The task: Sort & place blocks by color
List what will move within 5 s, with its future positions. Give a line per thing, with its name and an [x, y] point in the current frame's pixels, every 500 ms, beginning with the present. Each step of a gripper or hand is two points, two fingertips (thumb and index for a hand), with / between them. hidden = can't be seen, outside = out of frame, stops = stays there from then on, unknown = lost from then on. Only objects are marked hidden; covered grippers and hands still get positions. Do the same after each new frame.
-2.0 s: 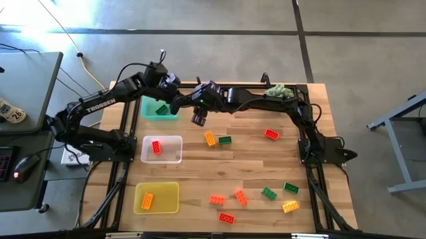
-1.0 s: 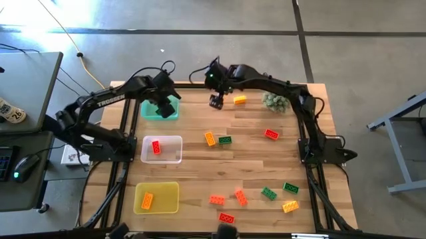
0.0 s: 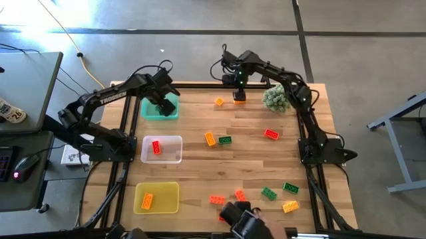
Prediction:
yellow brick: [240, 100] hidden [240, 100] [238, 102] [231, 105] [207, 104] [195, 100] [191, 95] [191, 93] [192, 97] [193, 104]
human hand: [256, 223]/[256, 210] [254, 219]/[257, 209] [253, 221]/[255, 214] [253, 228]/[255, 222] outside outside outside outside outside outside outside
robot's left gripper: [161, 100]/[166, 105] [166, 91]/[171, 96] [161, 84]/[166, 89] [160, 84]/[166, 89] [164, 87]/[168, 93] [172, 93]/[173, 101] [179, 98]/[178, 105] [191, 94]/[190, 101] [196, 94]/[196, 98] [197, 99]/[198, 102] [197, 107]/[197, 109]
robot's right gripper: [236, 100]/[236, 90] [239, 103]/[240, 94] [237, 101]/[237, 96] [236, 103]/[237, 101] [226, 105]/[227, 103] [205, 106]/[206, 104] [191, 100]/[192, 98] [188, 93]/[189, 90] [189, 93]/[190, 90] [190, 99]/[191, 94] [192, 108]/[194, 99]

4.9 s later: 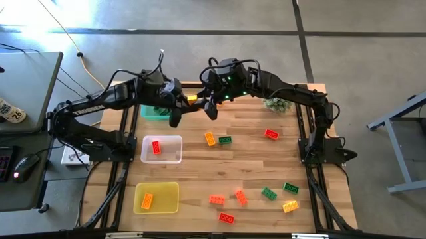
yellow brick: [194, 102] [190, 114] [177, 144] [162, 171] hidden hidden hidden hidden [160, 199] stops
robot's left gripper: [198, 105]/[198, 108] [192, 117]/[192, 120] [175, 147]/[176, 150] [158, 177]/[158, 180] [155, 191]/[155, 195] [153, 193]/[154, 199] [154, 192]/[155, 200] [164, 177]/[164, 185] [170, 167]/[170, 175] stops
robot's right gripper: [192, 105]/[194, 98] [195, 110]/[197, 101] [203, 112]/[205, 102] [208, 118]/[209, 108] [209, 119]/[210, 108] [212, 121]/[213, 110] [229, 132]/[231, 121] [242, 149]/[244, 137] [246, 168]/[251, 155] [265, 182]/[271, 170] [283, 181]/[289, 170]

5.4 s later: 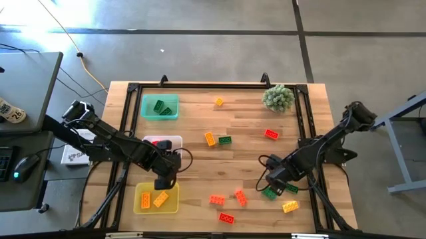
green brick: [269, 193] hidden hidden hidden [251, 179] [228, 153] [220, 142] [215, 133] [214, 130] stops
robot's left gripper: [173, 163]/[173, 172] [177, 158]/[177, 167] [178, 156]/[179, 164] [191, 155]/[192, 163] [206, 147]/[207, 154] [212, 137]/[211, 144] [213, 130]/[212, 138] [213, 126]/[214, 133] [216, 124]/[217, 130] [217, 129]/[217, 135] [217, 128]/[217, 132]
robot's right gripper: [277, 184]/[283, 174] [270, 194]/[277, 185] [270, 199]/[276, 190] [271, 195]/[273, 191] [252, 177]/[253, 174] [226, 159]/[227, 156] [217, 148]/[219, 145] [215, 141]/[216, 138] [214, 137]/[215, 134] stops

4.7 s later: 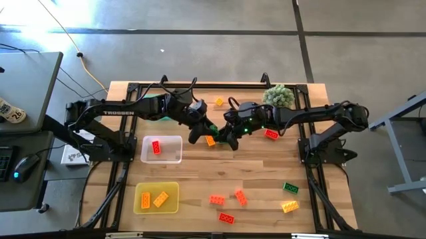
green brick: [214, 131] [211, 131] hidden hidden hidden hidden hidden [169, 104] [169, 104] hidden [169, 104]
red brick: [272, 134] [272, 134] [272, 134] [272, 134] [272, 134] [272, 134] [272, 134] [272, 134] [271, 134] [261, 132] [236, 126]
robot's left gripper: [217, 129]/[217, 133] [215, 129]/[215, 133] [196, 117]/[197, 122] [176, 107]/[177, 111] [162, 100]/[164, 105] [160, 99]/[164, 106] [160, 99]/[165, 106] [160, 99]/[165, 106] [161, 101]/[167, 107] [171, 99]/[177, 105] [189, 108]/[192, 116]
robot's right gripper: [214, 138]/[215, 135] [213, 137]/[216, 131] [213, 131]/[217, 125] [218, 127]/[224, 121] [224, 116]/[230, 110] [247, 125]/[254, 119] [264, 134]/[271, 127] [271, 140]/[277, 133] [272, 140]/[276, 136] [260, 140]/[262, 137] [235, 132]/[237, 129]

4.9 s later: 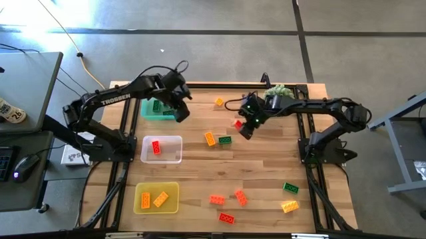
red brick: [240, 127] [224, 129] [217, 137] [214, 140] [214, 141] hidden hidden hidden [166, 155] stops
robot's left gripper: [185, 106]/[189, 113] [205, 119]/[205, 128] [212, 131]/[210, 140] [214, 139]/[212, 148] [217, 139]/[215, 145] [214, 141]/[213, 146] [187, 144]/[187, 149] [170, 147]/[169, 152] [167, 146]/[167, 153] [167, 145]/[167, 153] [166, 149]/[167, 158]
robot's right gripper: [240, 132]/[242, 130] [223, 136]/[224, 133] [217, 144]/[218, 141] [214, 148]/[215, 144] [212, 148]/[213, 144] [212, 152]/[214, 143] [218, 161]/[220, 151] [235, 175]/[238, 164] [266, 190]/[268, 178] [286, 205]/[284, 192] [294, 210]/[291, 196]

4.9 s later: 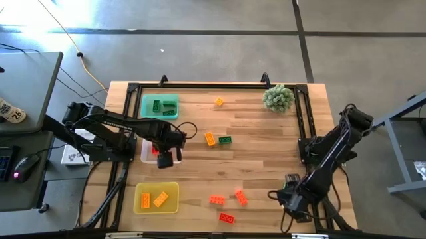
yellow brick: hidden [290, 206] [289, 206] [288, 205] [270, 197] [251, 189] [237, 177] [225, 162] [213, 147] [214, 146] [210, 145]
robot's left gripper: [166, 148]/[167, 156] [166, 150]/[167, 158] [166, 149]/[167, 158] [165, 150]/[167, 158] [165, 150]/[167, 159] [178, 150]/[178, 159] [201, 148]/[198, 158] [211, 146]/[209, 156] [214, 141]/[212, 151] [213, 141]/[213, 146] [206, 141]/[206, 146]
robot's right gripper: [293, 210]/[290, 196] [295, 213]/[291, 199] [296, 211]/[293, 198] [294, 208]/[291, 198] [291, 208]/[290, 203] [260, 201]/[261, 196] [235, 179]/[236, 174] [220, 163]/[221, 158] [217, 155]/[217, 150] [217, 152]/[217, 147] [216, 156]/[217, 144]

